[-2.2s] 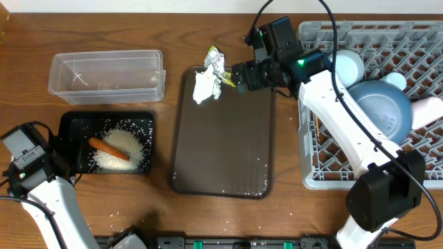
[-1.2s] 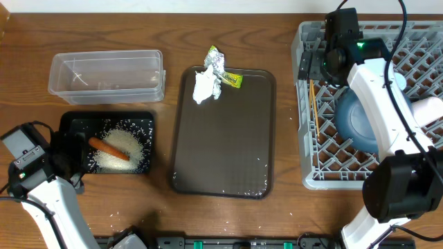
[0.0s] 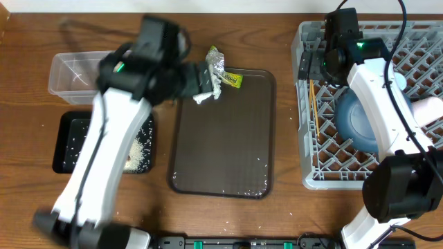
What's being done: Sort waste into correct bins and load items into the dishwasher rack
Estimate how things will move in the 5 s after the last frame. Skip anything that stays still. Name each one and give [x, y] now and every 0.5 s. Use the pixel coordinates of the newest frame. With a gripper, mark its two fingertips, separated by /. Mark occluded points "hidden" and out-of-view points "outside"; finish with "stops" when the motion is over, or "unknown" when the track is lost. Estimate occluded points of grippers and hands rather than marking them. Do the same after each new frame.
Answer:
crumpled white napkin: [204, 85] [204, 85] [204, 85] [201, 87] hidden [135, 80] [142, 82] [142, 82] hidden hidden [142, 82]
small crumpled white tissue: [210, 84] [210, 84] [210, 84] [210, 84] [210, 84] [210, 84] [210, 84] hidden hidden hidden [118, 87]
yellow and silver foil wrapper: [221, 68] [221, 68] [221, 68] [223, 69] [225, 70] [225, 70] [225, 70] [227, 70] [229, 73] [231, 76] [231, 77]
robot's left gripper: [171, 85]/[209, 79] [187, 86]/[212, 84] [199, 87]/[214, 88] [205, 88]/[206, 88] [157, 41]/[158, 41] [104, 70]/[132, 55] [173, 68]/[201, 62] [198, 91]/[220, 89] [206, 97]/[207, 97] [170, 57]/[171, 57] [103, 83]/[129, 68]

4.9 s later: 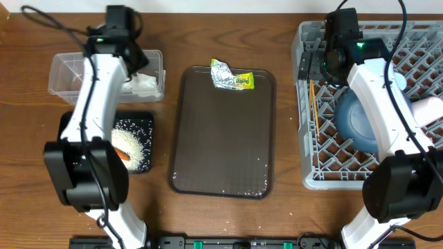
robot's left gripper: [104, 77]/[130, 63] [164, 76]/[190, 67] [215, 84]/[239, 74] [228, 89]/[247, 75] [225, 90]/[242, 76] [223, 86]/[239, 73] [224, 86]/[236, 76] [227, 84]/[234, 78] [230, 81]/[230, 80] [225, 86]/[238, 76] [225, 88]/[240, 76]

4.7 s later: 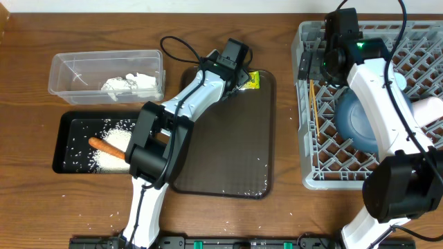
small crumpled white tissue: [118, 87] [118, 87] [118, 87] [118, 87] [118, 87] [117, 93] [116, 97] stops
yellow and silver foil wrapper: [237, 77] [237, 78] [237, 80] [206, 61] [139, 62] [106, 79] [92, 91] stops
robot's left gripper: [225, 88]/[240, 75] [227, 88]/[238, 80] [231, 86]/[232, 85] [198, 61]/[198, 60] [123, 61]/[123, 60] [91, 94]/[102, 67] [79, 80]/[95, 51] [78, 107]/[102, 77] [84, 127]/[107, 98] [74, 143]/[97, 110] [74, 143]/[97, 111]
robot's right gripper: [305, 71]/[340, 76] [305, 71]/[340, 76] [305, 71]/[340, 76] [305, 71]/[339, 76] [305, 71]/[339, 76] [305, 71]/[340, 76] [305, 71]/[339, 76] [305, 71]/[339, 76] [305, 71]/[339, 76] [293, 73]/[326, 80] [273, 107]/[310, 105]

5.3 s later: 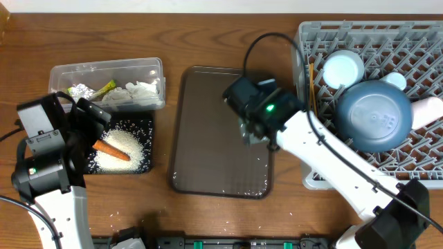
robot's left gripper: [74, 144]/[97, 111] [74, 144]/[97, 111] [74, 144]/[97, 111] [74, 144]/[97, 111] [74, 144]/[97, 111] [74, 144]/[97, 111] [74, 144]/[97, 111] [74, 144]/[97, 111] [74, 144]/[97, 111] [77, 151]/[102, 119] [109, 134]/[144, 123]
robot's right gripper: [256, 130]/[292, 121] [255, 145]/[289, 131] [256, 107]/[288, 91] [282, 91]/[318, 75] [302, 126]/[339, 113] [313, 139]/[351, 129] [322, 143]/[360, 138] stops

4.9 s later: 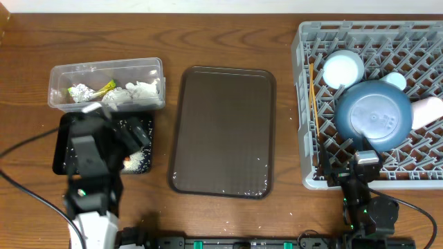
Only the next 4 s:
robot's left gripper: [105, 135]/[139, 121] [116, 138]/[151, 132] [118, 146]/[153, 141] [125, 142]/[162, 142] stops

